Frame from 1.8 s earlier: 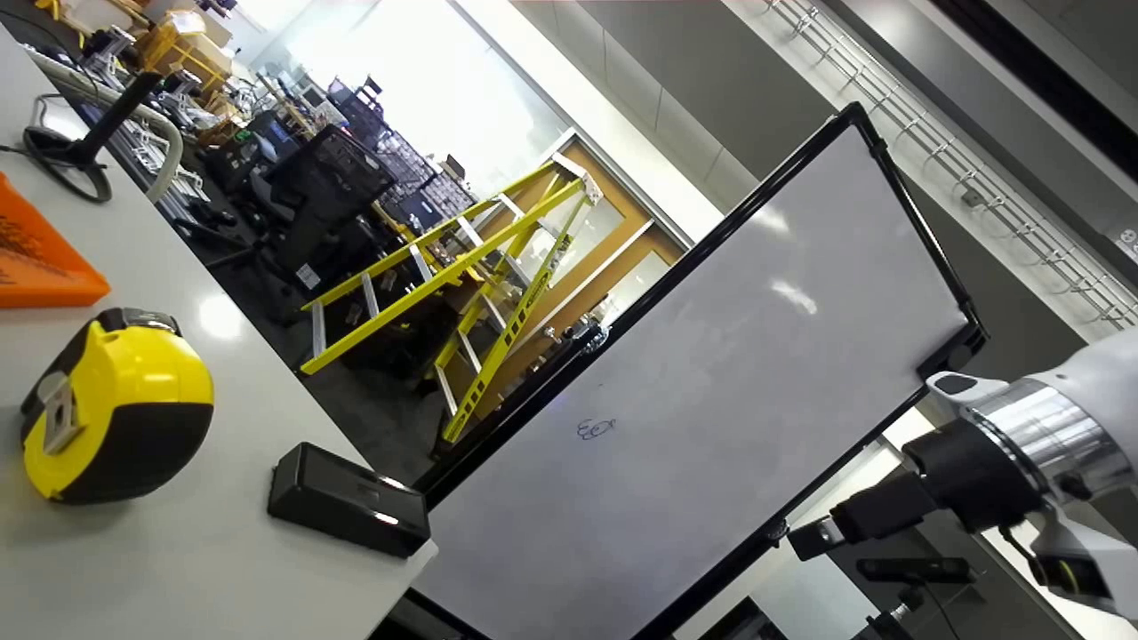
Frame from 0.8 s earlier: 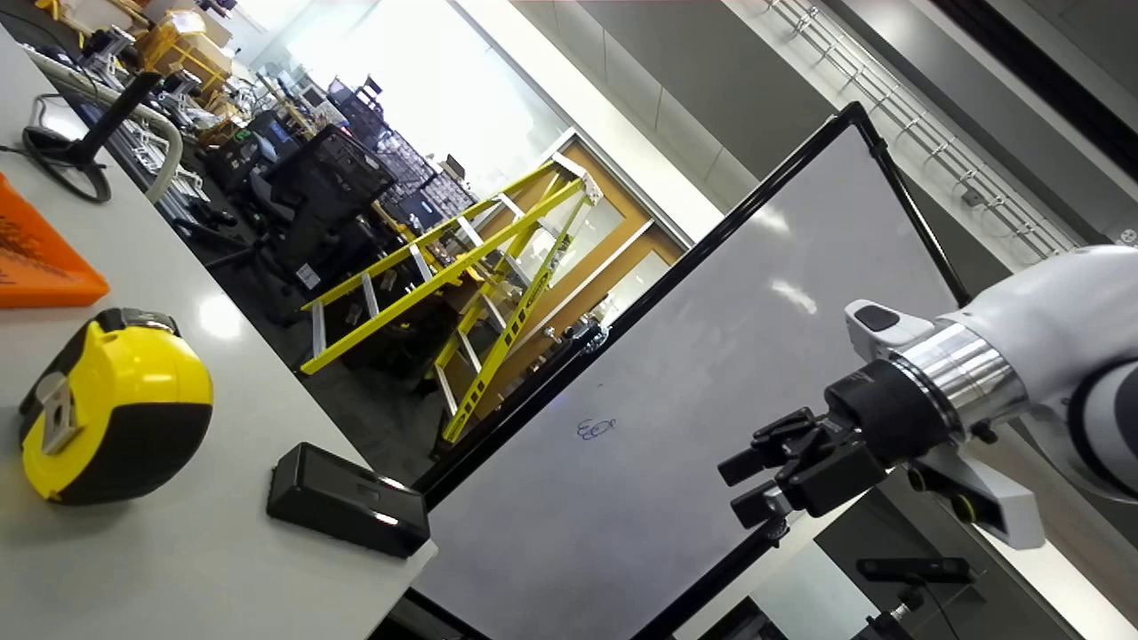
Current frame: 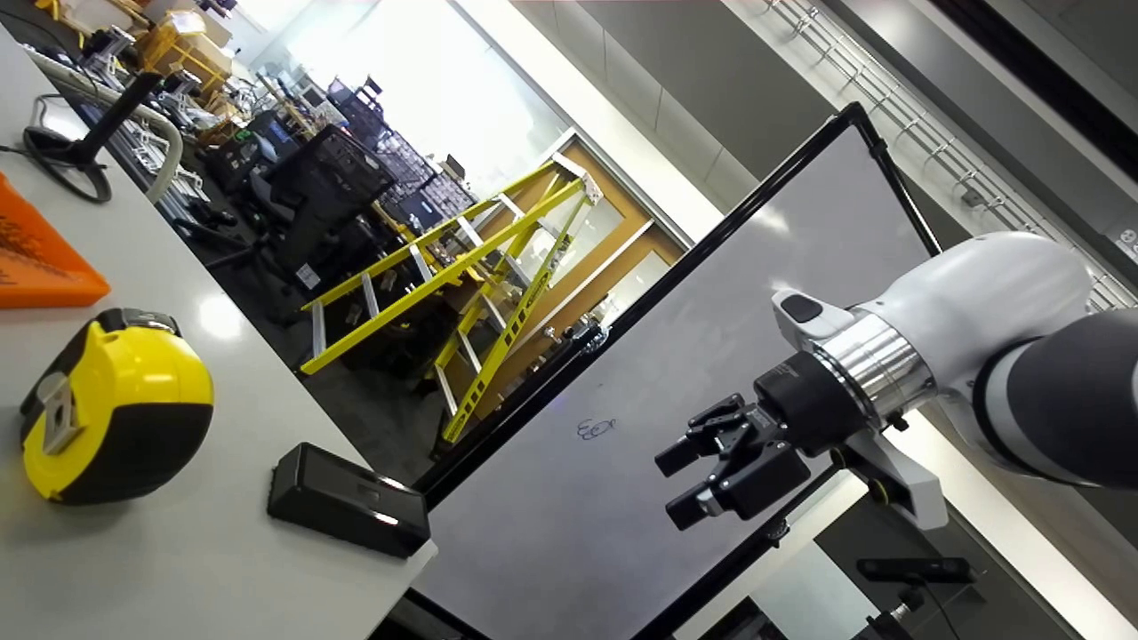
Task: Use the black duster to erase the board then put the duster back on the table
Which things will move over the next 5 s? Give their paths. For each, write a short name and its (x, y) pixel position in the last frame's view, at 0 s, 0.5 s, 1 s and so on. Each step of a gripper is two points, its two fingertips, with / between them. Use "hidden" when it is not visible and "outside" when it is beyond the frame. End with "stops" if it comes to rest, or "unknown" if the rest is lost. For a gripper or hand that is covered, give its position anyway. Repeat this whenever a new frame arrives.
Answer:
black duster: (349, 501) (349, 501) (349, 501) (349, 501) (349, 501) (349, 501) (349, 501) (350, 499) (385, 475) (502, 401) (591, 369)
gripper: (660, 467)/(673, 515) (638, 453)/(652, 526) (562, 421)/(569, 502) (497, 436)/(505, 522) (448, 432)/(451, 519) (411, 430)/(410, 516) (378, 442)/(374, 531) (357, 464)/(352, 527) (375, 450)/(370, 499) (507, 349)/(504, 388) (602, 336)/(596, 372)

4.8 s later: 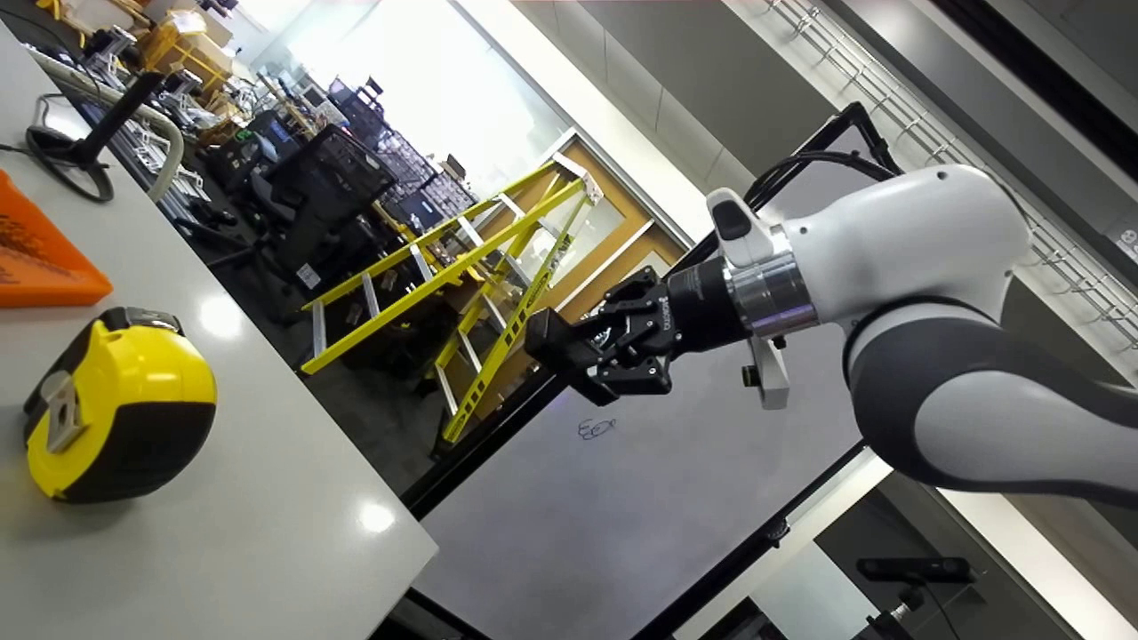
black duster: (573, 357) (619, 386) (666, 414) (675, 414) (677, 406) (657, 402) (634, 425) (629, 420) (623, 417) stops
gripper: (573, 334)/(570, 373) (641, 354)/(632, 386) (675, 394)/(666, 422) (674, 401)/(665, 429) (680, 378)/(666, 407) (660, 388)/(643, 414) (642, 415)/(624, 439) (639, 413)/(621, 437) (628, 404)/(608, 426) (625, 415)/(605, 437) (630, 421)/(611, 442)

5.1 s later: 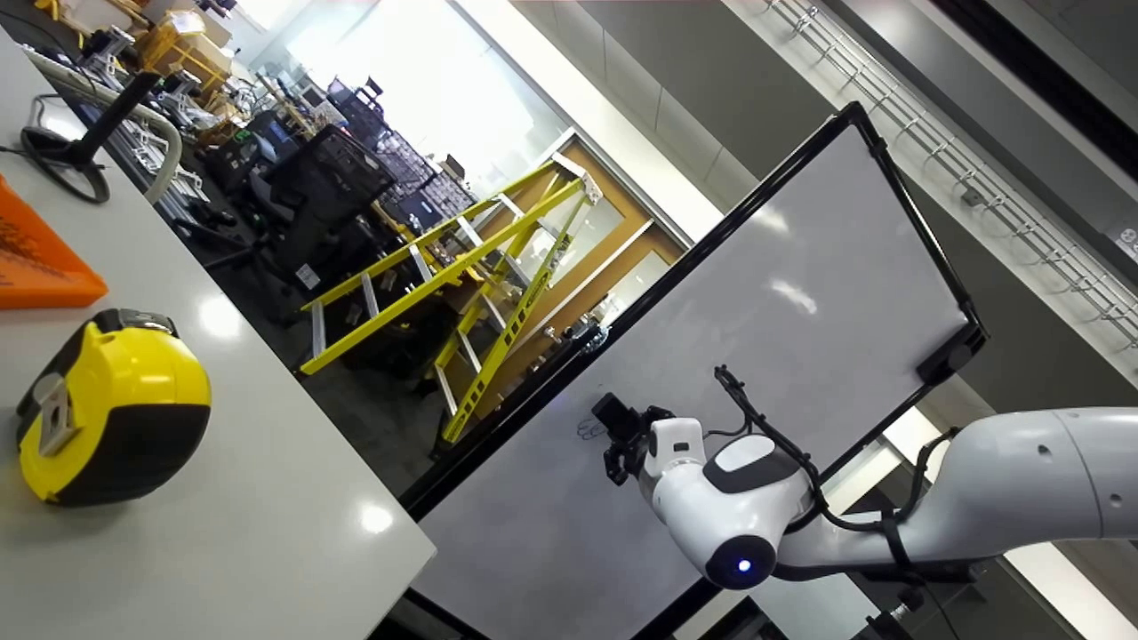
black duster: (619, 421) (619, 396) (613, 395) (608, 402) (597, 429) (591, 454) (592, 450) (609, 413) (627, 385) (627, 374) (626, 366)
gripper: (632, 415)/(612, 436) (631, 391)/(611, 410) (623, 389)/(603, 409) (620, 395)/(600, 415) (608, 423)/(590, 444) (600, 455)/(583, 477) (600, 450)/(583, 472) (621, 401)/(603, 422) (636, 380)/(620, 403) (636, 379)/(620, 402) (634, 351)/(616, 373)

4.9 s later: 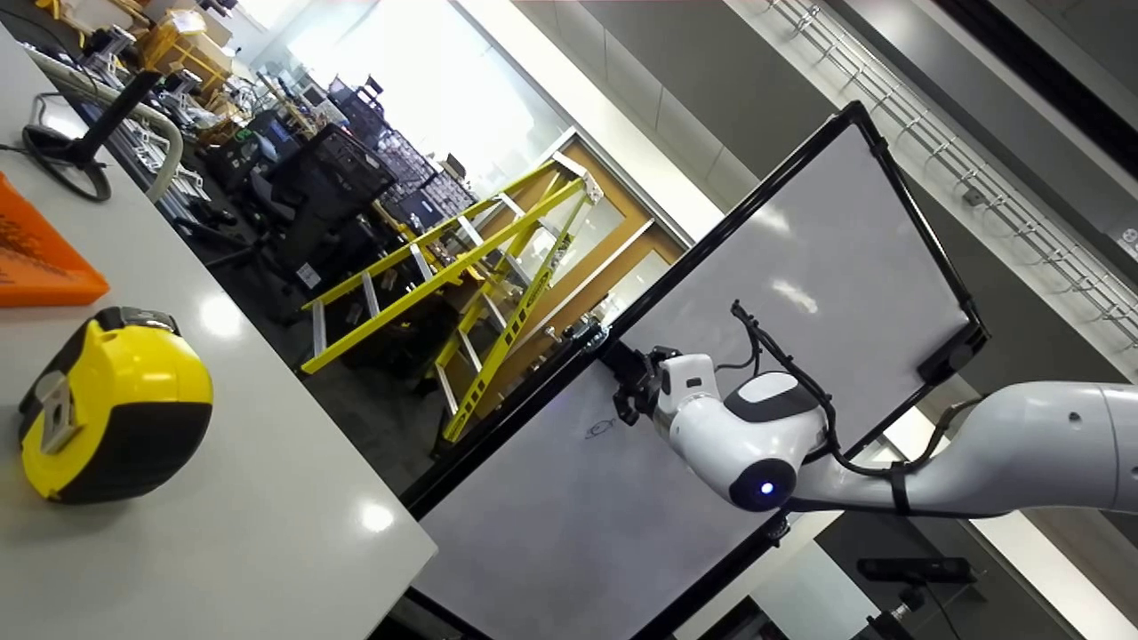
black duster: (626, 366) (625, 366) (619, 387) (612, 406) (607, 416) (602, 426) (584, 457) (581, 459) (593, 428) (611, 398) (616, 393)
gripper: (635, 357)/(617, 379) (636, 353)/(618, 374) (632, 382)/(615, 404) (624, 405)/(608, 427) (623, 408)/(607, 430) (615, 417)/(599, 439) (592, 453)/(578, 477) (590, 455)/(575, 478) (602, 419)/(585, 442) (625, 385)/(608, 406) (628, 383)/(611, 405)

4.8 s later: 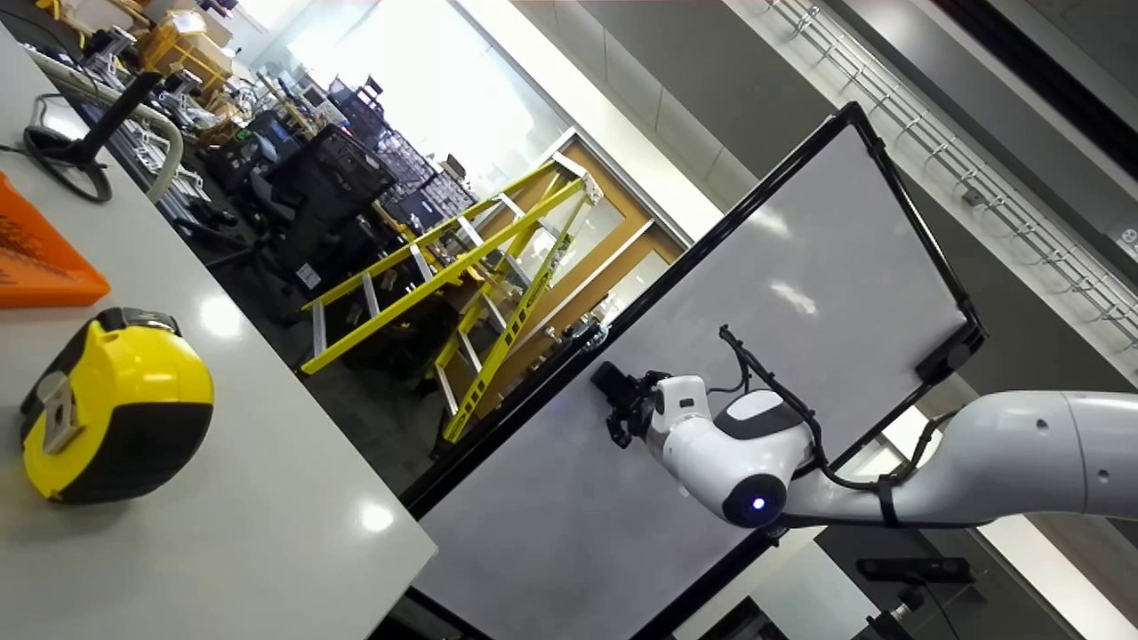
black duster: (619, 389) (610, 399) (585, 414) (612, 414) (617, 416) (594, 435) (561, 450) (543, 450) (553, 445) (509, 451) (455, 459)
gripper: (628, 383)/(611, 404) (618, 393)/(601, 415) (585, 399)/(568, 425) (617, 401)/(598, 425) (628, 399)/(609, 420) (607, 416)/(591, 439) (572, 433)/(558, 461) (550, 428)/(541, 459) (561, 420)/(559, 453) (511, 440)/(511, 479) (458, 435)/(457, 475)

